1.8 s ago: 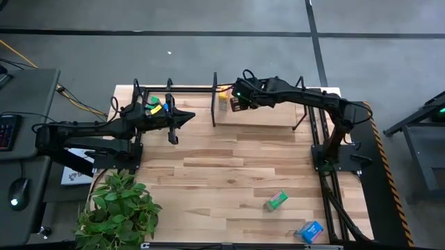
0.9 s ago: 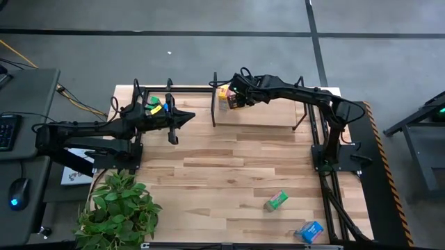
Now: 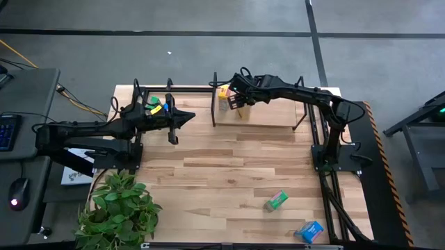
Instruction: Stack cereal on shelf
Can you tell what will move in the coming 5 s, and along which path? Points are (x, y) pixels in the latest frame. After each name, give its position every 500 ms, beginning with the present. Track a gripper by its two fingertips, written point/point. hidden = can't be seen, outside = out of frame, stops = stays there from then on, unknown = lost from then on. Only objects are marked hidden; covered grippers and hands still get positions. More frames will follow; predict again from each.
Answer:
yellow cereal box: (243, 107) (243, 107) (243, 107) (243, 107) (243, 107) (244, 107) (245, 108) (246, 109) (246, 110) (241, 111) (232, 112)
robot's right gripper: (239, 101)/(249, 98) (237, 98)/(246, 94) (254, 99)/(263, 95) (257, 105)/(258, 105) (254, 101)/(254, 101) (249, 109)/(249, 109) (238, 116)/(238, 116) (259, 114)/(259, 114) (256, 106)/(256, 106) (248, 108)/(248, 108) (238, 112)/(238, 112)

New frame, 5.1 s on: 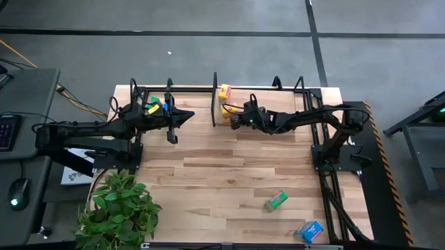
robot's left gripper: (195, 113)/(195, 113) (195, 114)/(195, 114) (196, 114)/(196, 114) (195, 113)/(195, 113) (195, 112)/(195, 112) (195, 112)/(195, 112) (190, 100)/(190, 100) (202, 110)/(202, 110) (208, 106)/(208, 106) (209, 108)/(209, 108) (212, 108)/(212, 108)
robot's right gripper: (237, 113)/(237, 113) (245, 95)/(245, 95) (227, 78)/(227, 78) (228, 79)/(228, 79) (229, 84)/(229, 84) (231, 90)/(231, 90) (232, 85)/(232, 85) (231, 84)/(231, 84) (228, 86)/(228, 86) stops

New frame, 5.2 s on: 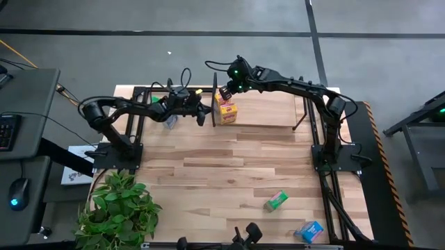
robot's left gripper: (213, 110)/(213, 110) (216, 110)/(216, 110) (215, 107)/(215, 107) (214, 105)/(214, 105) (211, 103)/(211, 103) (214, 103)/(214, 103) (216, 105)/(216, 105) (208, 99)/(208, 99) (200, 97)/(200, 97) (205, 114)/(205, 114) (205, 114)/(205, 114)
robot's right gripper: (227, 87)/(227, 87) (230, 91)/(230, 91) (229, 95)/(229, 95) (231, 98)/(231, 98) (233, 93)/(233, 93) (233, 93)/(233, 93) (233, 93)/(233, 93) (245, 97)/(245, 97) (254, 99)/(254, 99) (253, 108)/(253, 108) (260, 135)/(260, 135)

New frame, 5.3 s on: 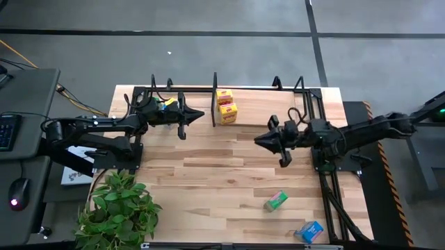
green cereal box: (276, 201) (276, 201) hidden hidden hidden hidden hidden hidden (250, 113) hidden (250, 98)
robot's right gripper: (255, 142)/(254, 140) (258, 168)/(256, 150) (277, 200)/(278, 182) (281, 209)/(281, 191) (280, 207)/(279, 189) (280, 208)/(278, 190) (281, 209)/(279, 192) (278, 200)/(276, 194) (255, 139)/(257, 132) (252, 104)/(253, 98) (251, 101)/(252, 95)

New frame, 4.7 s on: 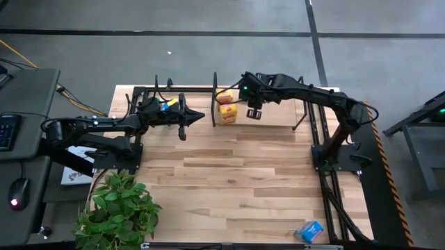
robot's left gripper: (205, 115)/(205, 115) (205, 115)/(205, 115) (205, 115)/(205, 115) (205, 115)/(205, 115) (205, 115)/(205, 115) (205, 114)/(205, 114) (205, 114)/(205, 114) (205, 115)/(205, 115) (205, 115)/(205, 115) (205, 99)/(207, 106) (174, 84)/(185, 94)
robot's right gripper: (251, 100)/(252, 95) (249, 103)/(251, 94) (245, 100)/(248, 91) (248, 102)/(250, 95) (249, 115)/(249, 114) (251, 107)/(251, 107) (253, 105)/(253, 105) (247, 121)/(247, 121) (252, 134)/(252, 134) stops

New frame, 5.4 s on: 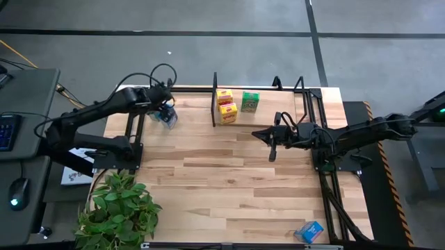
green cereal box: (154, 108) (154, 108) (154, 108) (154, 108) (154, 104) (173, 102) (205, 102) (236, 101) (247, 113) stops
robot's left gripper: (152, 99)/(164, 108) (147, 100)/(159, 106) (145, 101)/(158, 107) (147, 102)/(158, 108) (149, 103)/(156, 106) (151, 82)/(157, 84) (178, 67)/(184, 71) (228, 94)/(231, 101) (244, 111)/(245, 118) (248, 115)/(249, 122) (243, 109)/(244, 116)
robot's right gripper: (252, 133)/(252, 133) (251, 134)/(251, 134) (251, 134)/(251, 134) (251, 134)/(251, 134) (251, 134)/(251, 134) (251, 134)/(251, 134) (251, 134)/(251, 134) (255, 130)/(255, 130) (266, 143)/(266, 143) stops

